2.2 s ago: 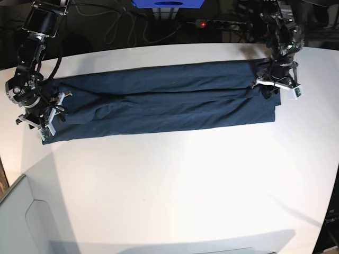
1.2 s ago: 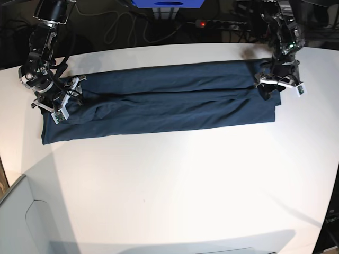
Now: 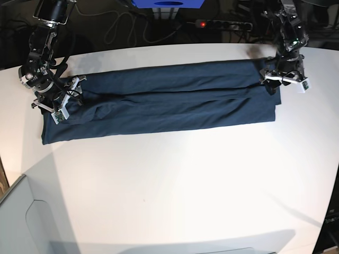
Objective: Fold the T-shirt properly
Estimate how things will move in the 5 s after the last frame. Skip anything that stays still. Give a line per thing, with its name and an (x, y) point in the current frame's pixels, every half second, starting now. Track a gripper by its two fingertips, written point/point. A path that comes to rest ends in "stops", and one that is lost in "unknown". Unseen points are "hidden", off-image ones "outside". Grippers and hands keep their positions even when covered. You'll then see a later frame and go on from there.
dark blue T-shirt: (162, 101) (162, 101) (160, 102) (149, 104) (132, 105) (125, 106) stops
robot's left gripper: (290, 85)/(278, 93) (279, 90)/(271, 95) (272, 94)/(270, 95) (241, 118)/(239, 118) (174, 115)/(172, 115) (147, 119)/(145, 119) (144, 123)/(142, 123) (137, 119)/(135, 118) (138, 125)/(135, 124) (141, 125)/(131, 120) (149, 136)/(129, 129)

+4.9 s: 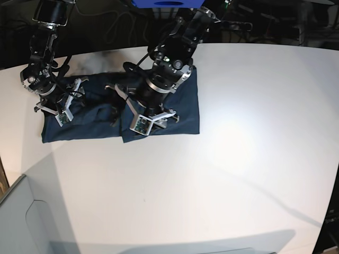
dark blue T-shirt: (123, 105) (123, 105) (124, 105) (131, 106) (140, 105) (150, 105) (157, 105) (162, 105) stops
robot's left gripper: (144, 139)/(124, 132) (180, 134)/(159, 129) (260, 128)/(240, 132) (254, 115)/(235, 119) (250, 109)/(234, 113) (241, 110)/(225, 113) (236, 110)/(219, 112) (236, 109)/(219, 112) (236, 109)/(219, 112) (273, 100)/(257, 105) (290, 97)/(274, 103)
robot's right gripper: (80, 110)/(63, 117) (56, 126)/(38, 131) (53, 115)/(36, 115) (62, 116)/(54, 117) (52, 128)/(50, 128) (110, 133)/(108, 134) (164, 120)/(163, 122) (182, 121)/(180, 122) (184, 114)/(178, 122) (164, 112)/(148, 129) (192, 70)/(182, 89)

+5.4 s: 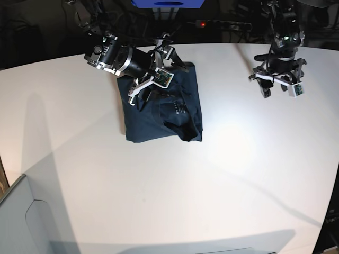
dark blue T-shirt: (161, 104) (161, 104) (161, 104) (163, 103) (164, 104) (164, 103) (164, 102) (164, 102) (164, 103) (163, 106) (159, 111)
robot's left gripper: (290, 93)/(274, 99) (290, 93)/(273, 99) (290, 93)/(273, 99) (290, 93)/(274, 99) (290, 93)/(274, 99) (277, 110)/(259, 116) (248, 120)/(229, 123) (240, 103)/(217, 108) (218, 102)/(196, 104) (206, 105)/(195, 107) (201, 115)/(198, 116)
robot's right gripper: (181, 80)/(169, 99) (178, 80)/(165, 98) (171, 90)/(171, 91) (192, 76)/(191, 77) (197, 76)/(192, 85) (160, 104)/(145, 121) (149, 87)/(134, 101) (134, 102)/(117, 116) (125, 97)/(108, 110) (97, 105)/(78, 117) (80, 105)/(60, 115)

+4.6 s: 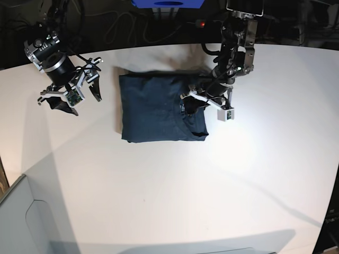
dark blue T-shirt: (163, 107) (156, 113) (141, 119) (133, 116) (130, 107) (127, 98) stops
robot's left gripper: (205, 105)/(198, 107) (198, 119)/(196, 120) (174, 136)/(172, 135) (149, 140)/(148, 137) (138, 140)/(138, 137) (134, 165)/(129, 147) (215, 183)/(200, 170) (272, 139)/(255, 133) (292, 115)/(275, 112) (292, 58)/(292, 58) (267, 10)/(267, 10)
robot's right gripper: (92, 107)/(73, 117) (79, 102)/(60, 112) (64, 99)/(44, 105) (63, 86)/(43, 93) (65, 83)/(45, 89) (66, 85)/(46, 91) (88, 93)/(87, 93) (100, 85)/(100, 85) (96, 90)/(96, 90) (80, 40)/(80, 40) (115, 15)/(114, 15)

